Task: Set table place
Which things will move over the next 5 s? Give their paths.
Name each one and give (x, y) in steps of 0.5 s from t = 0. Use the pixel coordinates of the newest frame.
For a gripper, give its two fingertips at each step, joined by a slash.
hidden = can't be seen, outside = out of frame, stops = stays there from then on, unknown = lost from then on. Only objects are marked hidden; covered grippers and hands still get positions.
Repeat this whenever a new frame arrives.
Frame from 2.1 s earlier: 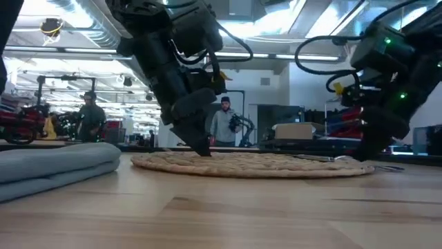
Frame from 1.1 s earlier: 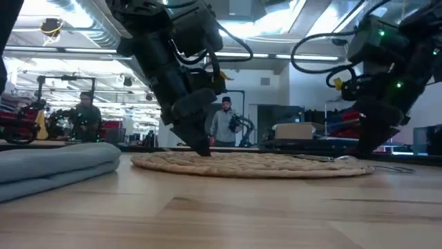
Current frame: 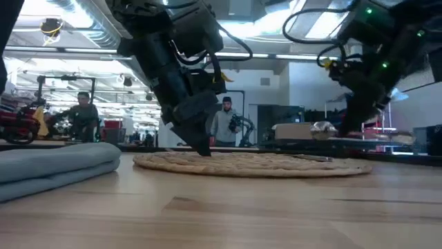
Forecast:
silver spoon: (365, 134) (358, 156) (338, 156) (338, 156) (338, 156) (338, 156) (340, 145) (340, 145) (336, 141) (334, 145) (328, 151)
left gripper: (204, 156)/(210, 156) (204, 156)/(210, 156) (204, 156)/(210, 156) (204, 156)/(210, 156) (204, 156)/(210, 156) (204, 156)/(210, 156) (204, 156)/(210, 156) (204, 151)/(209, 151) (204, 149)/(208, 149) stops
right gripper: (343, 136)/(339, 134) (338, 157)/(335, 155) (311, 133)/(308, 132) (338, 148)/(333, 147) (336, 153)/(332, 151) (334, 158)/(331, 156) (329, 145)/(326, 143) (331, 145)/(327, 144) (327, 145)/(323, 145) (327, 149)/(323, 148) (323, 153)/(317, 152)

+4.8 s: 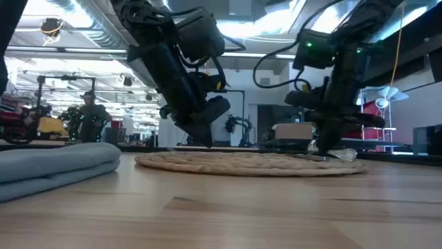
silver spoon: (331, 151) (323, 152) (314, 153) (311, 154) stops
right gripper: (324, 154)/(320, 154) (321, 151)/(313, 150) (319, 148)/(305, 147) (320, 149)/(304, 148) (323, 153)/(306, 151) stops

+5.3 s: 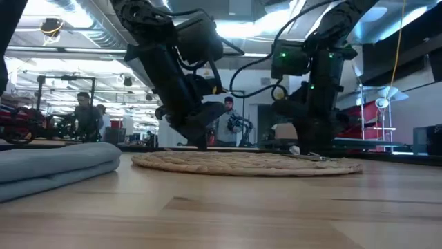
silver spoon: (309, 154) (315, 154) stops
left gripper: (202, 150)/(207, 150) (202, 150)/(207, 150) (201, 151)/(205, 151) (199, 144)/(203, 144) (196, 131)/(200, 129) (182, 131)/(188, 129) (171, 132)/(177, 129) (168, 132)/(175, 129) (169, 131)/(176, 128) (174, 127)/(181, 124) (175, 126)/(183, 122)
right gripper: (316, 156)/(305, 155) (318, 156)/(309, 155) (323, 154)/(314, 153) (331, 122)/(324, 121) (340, 70)/(336, 69) outside outside outside outside outside outside

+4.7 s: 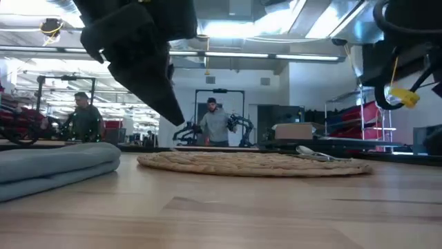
red plate with flower pattern: hidden hidden hidden hidden (409, 36) (305, 87) (254, 112) (243, 131) (236, 133) (227, 147) (229, 147)
left gripper: (176, 126)/(184, 122) (175, 126)/(182, 121) (173, 125)/(181, 121) (167, 99)/(175, 95) (162, 72)/(169, 68) (162, 69)/(169, 65) (162, 68)/(169, 64) (162, 68)/(169, 64) (162, 68)/(169, 64) (161, 71)/(168, 66) (145, 90)/(152, 86)
right gripper: outside outside outside outside (387, 37)/(382, 39) (297, 67)/(295, 70) (265, 100)/(266, 103) (254, 118)/(257, 122) (251, 122)/(255, 127) (245, 124)/(271, 124) (253, 103)/(269, 101)

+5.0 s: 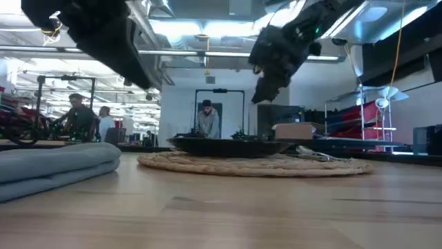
left gripper: (145, 90)/(152, 86) (120, 100)/(126, 96) (104, 106)/(110, 102) outside outside outside outside outside outside outside outside
right gripper: (253, 103)/(269, 101) (265, 86)/(275, 84) (276, 72)/(281, 70) (288, 63)/(293, 62) (297, 64)/(302, 63) (299, 66)/(304, 65) (307, 83)/(312, 83) (311, 95)/(317, 95) (309, 93)/(314, 93) (319, 77)/(324, 76) (328, 60)/(333, 59)

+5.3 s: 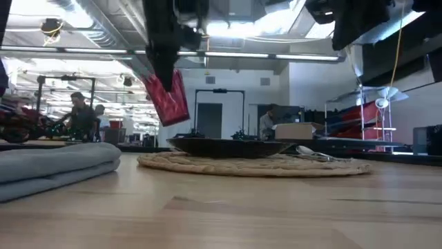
red textured cup: (168, 98) (164, 124) (175, 129) (179, 128) (186, 131) stops
left gripper: (168, 92)/(170, 87) (164, 120)/(166, 116) (173, 127)/(175, 124) (179, 124)/(179, 121) (185, 123)/(185, 120) (189, 115)/(191, 112) (190, 93)/(193, 92) (173, 87)/(177, 85) (209, 114)/(215, 111) (226, 154)/(239, 151) (225, 165)/(240, 164)
right gripper: (334, 50)/(339, 49) (333, 46)/(338, 46) (329, 44)/(335, 44) (327, 41)/(333, 41) (327, 40)/(332, 40) (326, 40)/(332, 40) (326, 41)/(332, 41) (328, 42)/(334, 42) (331, 42)/(337, 41) (331, 37)/(337, 36) (331, 37)/(337, 36)

